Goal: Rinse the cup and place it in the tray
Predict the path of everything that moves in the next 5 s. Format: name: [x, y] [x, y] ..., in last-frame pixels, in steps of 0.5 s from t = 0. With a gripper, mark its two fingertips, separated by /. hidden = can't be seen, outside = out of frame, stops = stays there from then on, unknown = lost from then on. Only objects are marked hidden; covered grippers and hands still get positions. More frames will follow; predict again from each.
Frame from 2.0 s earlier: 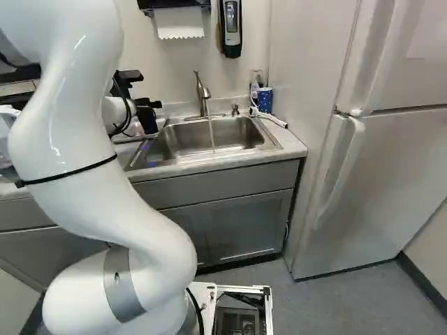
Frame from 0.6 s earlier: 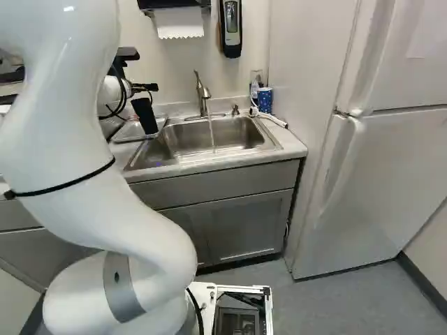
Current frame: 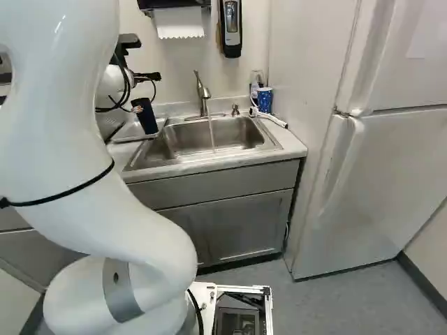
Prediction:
black robot gripper: [131, 77]/[159, 76] [135, 68]/[164, 66] [142, 63]/[170, 61] [149, 62]/[178, 61] [156, 61]/[185, 60] [163, 61]/[192, 60] [168, 62]/[196, 60] [168, 65]/[196, 63] [167, 67]/[195, 66] [167, 70]/[195, 69] [170, 71]/[198, 70]

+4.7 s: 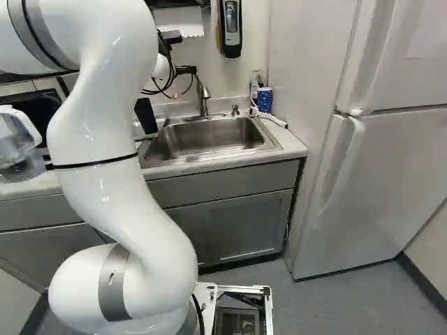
metal faucet lever: [198, 80] [199, 80] [199, 81] [199, 81] [199, 81] [199, 81] [199, 81] [199, 81] [199, 81] [199, 81] [211, 79]
black robot gripper: [168, 71]/[196, 70] [171, 71]/[199, 70] [175, 71]/[204, 70] [180, 72]/[209, 71] [184, 75]/[213, 74] [186, 84]/[217, 84] [185, 100]/[217, 100] [184, 113]/[216, 113] stops

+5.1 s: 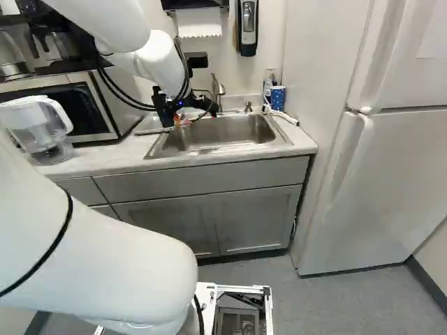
metal faucet lever: [214, 79] [233, 77] [236, 76] [239, 75] [242, 74] stops
black robot gripper: [184, 113]/[216, 113] [184, 113]/[216, 113] [184, 113]/[216, 113] [184, 113]/[216, 113] [184, 113]/[216, 113] [184, 113]/[216, 113] [184, 113]/[216, 113] [184, 113]/[216, 113] [185, 116]/[218, 116] [187, 121]/[220, 121] [190, 128]/[223, 129]

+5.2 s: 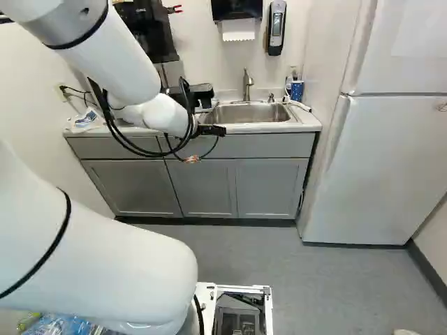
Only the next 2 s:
black robot gripper: [191, 132]/[225, 133] [191, 143]/[226, 144] [190, 152]/[225, 153] [188, 157]/[224, 158] [186, 159]/[223, 160]

